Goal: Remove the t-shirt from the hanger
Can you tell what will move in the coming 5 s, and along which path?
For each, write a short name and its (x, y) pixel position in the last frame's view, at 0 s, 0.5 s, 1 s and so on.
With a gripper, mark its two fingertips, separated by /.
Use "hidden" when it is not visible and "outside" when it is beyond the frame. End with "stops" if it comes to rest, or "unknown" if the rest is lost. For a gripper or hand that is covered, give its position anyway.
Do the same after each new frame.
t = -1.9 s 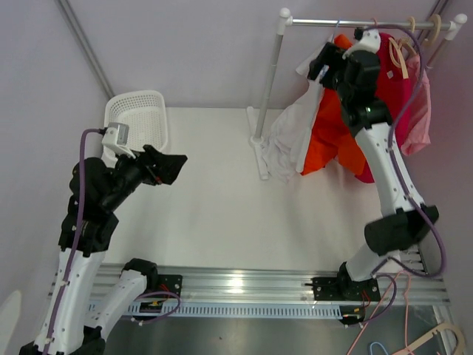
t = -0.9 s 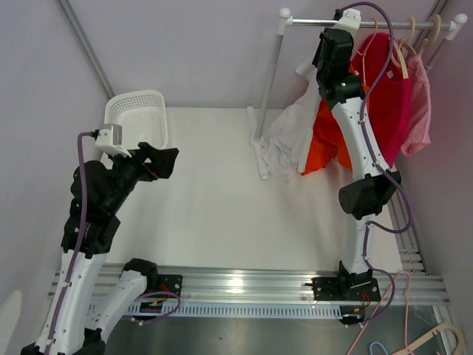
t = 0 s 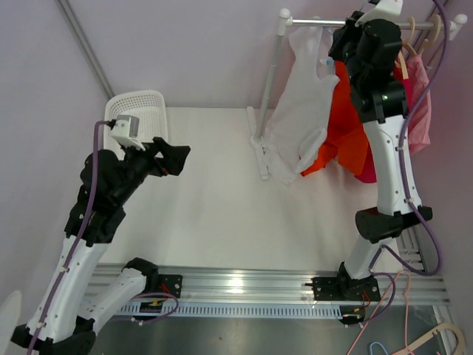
white t-shirt: (302, 109) (299, 153) (295, 159) (293, 160) (286, 185) (265, 189) (213, 142) (147, 98) (144, 121) (150, 132) (152, 135)
orange t-shirt: (341, 118) (335, 115) (333, 115) stops
blue wire hanger: (329, 59) (326, 109) (319, 122) (310, 122) (319, 123) (321, 112) (318, 94) (316, 61) (301, 62) (309, 67) (306, 68)
robot's left gripper: (164, 144)/(190, 146) (241, 158)/(265, 178) (277, 188)/(296, 217) (301, 194)/(301, 194) (292, 247)/(292, 247) (243, 155)/(243, 155) (199, 48)/(199, 48) outside (117, 57)/(117, 57) (136, 106)/(136, 106) (136, 135)/(151, 117)
robot's right gripper: (337, 32)/(337, 32) (331, 94)/(331, 94) (329, 98)/(329, 98) (313, 98)/(313, 98) (318, 109)/(318, 109) (321, 99)/(321, 99) (312, 67)/(312, 67) (323, 22)/(323, 22) (304, 31)/(304, 31) (298, 46)/(302, 46) (320, 51)/(344, 56)

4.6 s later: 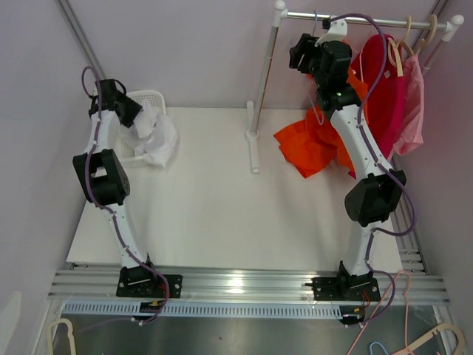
orange t-shirt: (330, 121) (333, 117) (333, 117) (329, 116) (327, 105) (317, 139) (316, 150) (311, 162) (294, 179) (252, 151) (175, 95)
crimson t-shirt: (377, 104) (377, 106) (375, 107) (374, 107) (373, 109) (367, 111) (365, 112) (363, 113) (358, 116) (356, 118) (355, 120)
light pink t-shirt: (404, 106) (404, 106) (404, 106) (404, 106) (404, 106) (399, 108) (399, 108) (399, 108) (398, 108) (394, 110) (392, 111)
pink wire hanger: (359, 64) (359, 64) (359, 64) (361, 64) (355, 51) (358, 109) (358, 122) (352, 122) (346, 121) (350, 101) (341, 73)
robot's left gripper: (135, 121)/(142, 111) (138, 128)/(154, 109) (156, 106)/(178, 89) (156, 108)/(180, 93) (198, 106)/(228, 107) (275, 153)/(297, 181) (305, 170)/(319, 193) (305, 203)/(305, 203) (297, 201)/(297, 201) (236, 119)/(236, 119) outside
robot's right gripper: (292, 50)/(308, 52) (340, 47)/(364, 54) (365, 41)/(387, 49) (359, 57)/(359, 57) (360, 39)/(360, 39) (360, 85)/(360, 85) (360, 106)/(360, 106) (357, 94)/(357, 94) (313, 126)/(313, 126) (350, 68)/(350, 68) (345, 48)/(345, 48)

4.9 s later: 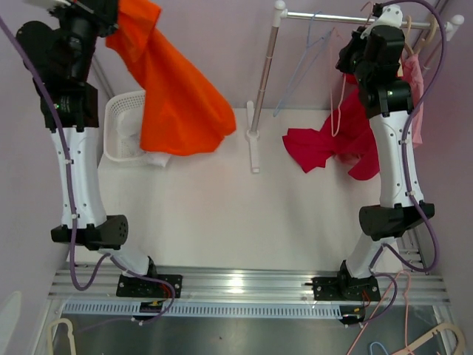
orange t-shirt: (177, 92) (160, 114) (142, 137) (142, 140) (138, 140) stops
crimson t-shirt: (355, 120) (355, 120) (355, 120) (355, 120) (355, 120) (355, 120) (355, 120) (352, 119) (352, 115) (348, 134) (337, 164)
light pink t-shirt: (392, 111) (392, 111) (392, 111) (392, 111) (388, 113) (386, 114) (386, 114) (381, 115) stops
pink wire hanger: (341, 74) (339, 68) (337, 62) (331, 69) (330, 70) (333, 70) (333, 68) (326, 67) (333, 69) stops
light wooden hanger: (398, 52) (398, 52) (398, 52) (398, 52) hidden (398, 52) (398, 52) (395, 52) (390, 51) (382, 75) (371, 115)
robot's left gripper: outside (98, 27)/(98, 27) (130, 97)/(131, 96) (133, 125)/(145, 106) (122, 85)/(143, 65) (193, 125)/(221, 120) (205, 143)/(233, 145) (205, 142)/(234, 144) (205, 142)/(234, 144) (237, 148)/(265, 164) (309, 195)/(325, 227)
robot's right gripper: (343, 52)/(343, 52) (341, 46)/(341, 46) (334, 42)/(334, 42) (320, 54)/(325, 56) (337, 50)/(362, 58) (384, 49)/(408, 60) (378, 53)/(400, 62) (393, 55)/(394, 55) (388, 50)/(389, 51) (379, 77)/(380, 78) (371, 116)/(372, 117)

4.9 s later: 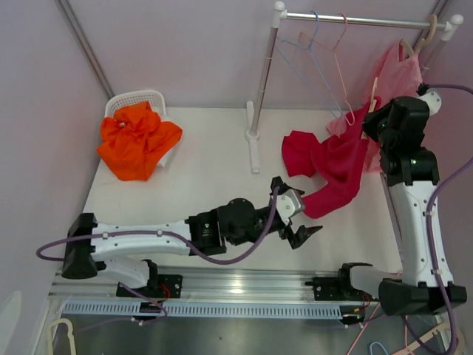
crimson t-shirt: (336, 161) (341, 181) (340, 179) (340, 183) (331, 205) (311, 198) (252, 155) (205, 111) (193, 79) (116, 85) (118, 82)
blue wire hanger: (311, 68) (310, 68) (310, 68) (310, 68) (311, 68) (311, 68) (308, 67) (309, 67) (312, 68) (309, 68) (299, 68)
pink wire hanger: (331, 70) (333, 68) (332, 68) (332, 69) (332, 70) (333, 70) (342, 67) (355, 64) (339, 70) (345, 63) (313, 66)
light wooden hanger: (370, 115) (381, 120) (383, 122) (380, 121) (365, 145) (361, 156) (373, 148) (388, 134) (389, 109) (378, 91) (363, 85)
robot's left gripper: (304, 192)/(321, 223) (332, 202)/(346, 234) (356, 200)/(372, 229) (354, 224)/(354, 224) (345, 264)/(345, 264) (311, 196)/(311, 196) (263, 89)/(263, 89) (214, 23)/(214, 23) outside outside outside
robot's right gripper: (369, 115)/(370, 116) (381, 119)/(382, 120) (383, 121)/(383, 122) (381, 120)/(382, 121) (363, 132)/(364, 133) (351, 125)/(351, 126) (377, 126)/(378, 127) (384, 107)/(385, 107) (385, 82)/(385, 82) (374, 67)/(374, 67) (355, 60)/(355, 61)

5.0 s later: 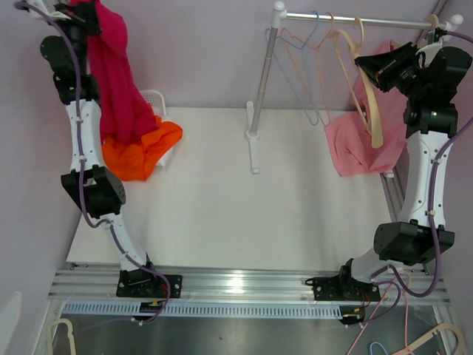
crimson t-shirt: (118, 81) (139, 100) (137, 117) stops
blue wire hanger: (299, 68) (316, 58) (306, 66) (310, 68) (312, 63) (309, 67) stops
pink wire hanger: (310, 67) (325, 59) (319, 64) (321, 65) (324, 60) (321, 67) stops
light wooden hanger: (362, 85) (367, 68) (365, 59) (359, 67) (358, 70) (348, 74) (351, 74) (344, 74) stops
robot's left gripper: outside (127, 52)/(127, 52) (138, 95)/(141, 92) (138, 116)/(151, 99) (117, 75)/(134, 56) (110, 71)/(130, 52) (118, 70)/(142, 52) (156, 68)/(183, 62) (185, 74)/(211, 73) (188, 75)/(215, 75) (190, 81)/(216, 81)
robot's right gripper: (357, 60)/(357, 61) (363, 43)/(363, 43) (361, 37)/(361, 37) (351, 44)/(352, 45) (351, 46)/(351, 47) (354, 48)/(356, 58) (369, 44)/(382, 60) (406, 48)/(426, 57) (414, 65)/(432, 70) (429, 69)/(429, 69) (410, 67)/(410, 67)

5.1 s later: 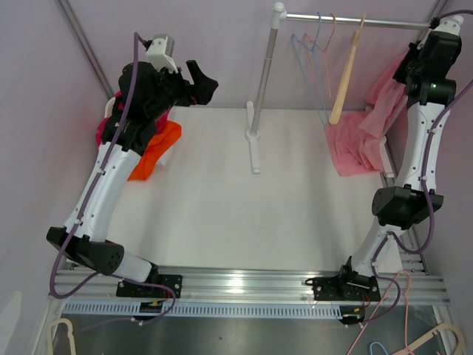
light pink t-shirt: (371, 121) (366, 119) (362, 116) (358, 118) (362, 115) (359, 115) (359, 116) (361, 114) (361, 111) (351, 158) (346, 176)
beige wooden hanger: (418, 59) (403, 59) (390, 59) (386, 59) (386, 58) (386, 58) (386, 58) hidden (391, 51) (395, 116) (395, 129)
robot's left gripper: (190, 82)/(216, 83) (191, 83)/(217, 84) (193, 86)/(219, 87) (191, 86)/(218, 87) (192, 86)/(218, 87) (191, 86)/(218, 88) (198, 84)/(224, 84) (199, 81)/(225, 82) (200, 80)/(225, 82) (269, 151)/(286, 178) (319, 197)/(328, 232)
robot's right gripper: (402, 70)/(402, 70) (391, 83)/(391, 83) (378, 89)/(378, 89) (371, 93)/(371, 93) (377, 67)/(400, 75) (383, 57)/(402, 62) (385, 44)/(397, 46) (387, 49)/(387, 49) (395, 38)/(395, 38) (394, 117)/(394, 117) (388, 126)/(388, 126)

